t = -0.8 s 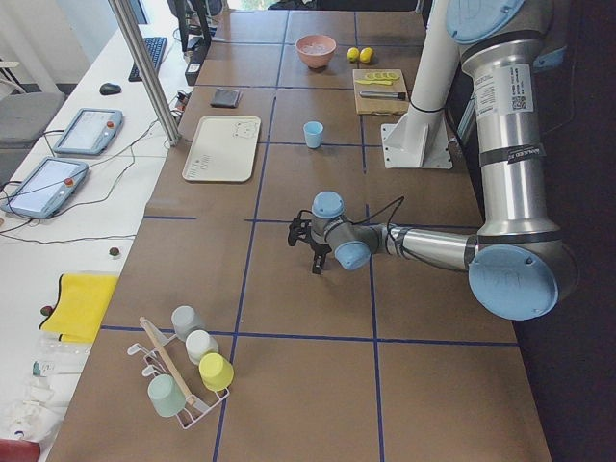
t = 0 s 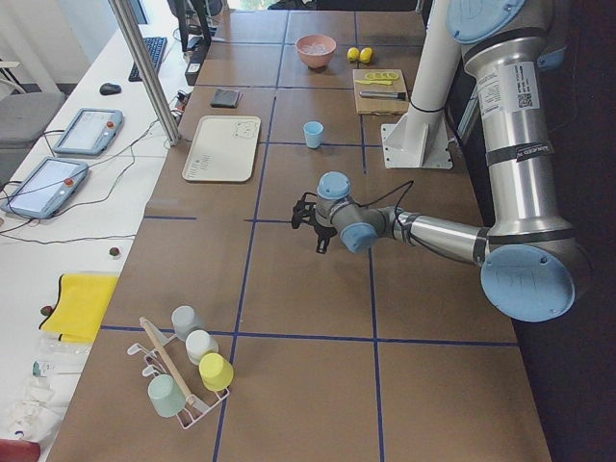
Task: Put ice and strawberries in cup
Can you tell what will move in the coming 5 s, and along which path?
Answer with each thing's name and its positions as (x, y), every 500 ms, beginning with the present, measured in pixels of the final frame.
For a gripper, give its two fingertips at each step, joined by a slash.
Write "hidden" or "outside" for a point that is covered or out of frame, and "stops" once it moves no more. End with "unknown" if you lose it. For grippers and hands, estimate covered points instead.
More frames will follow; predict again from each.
robot's left gripper: (322, 252)/(324, 244) (323, 214)/(325, 207) (316, 163)/(318, 156) (318, 128)/(318, 122) (308, 118)/(308, 113) (310, 119)/(311, 114) (311, 119)/(312, 113) (311, 121)/(312, 107) (312, 125)/(314, 110) (301, 145)/(308, 129) (276, 181)/(290, 163)

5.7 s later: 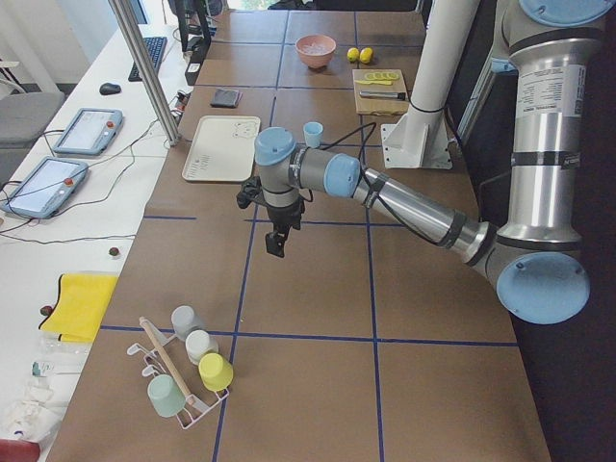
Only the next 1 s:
robot's left gripper: (281, 259)/(296, 233) (280, 320)/(293, 287) (287, 337)/(298, 301)

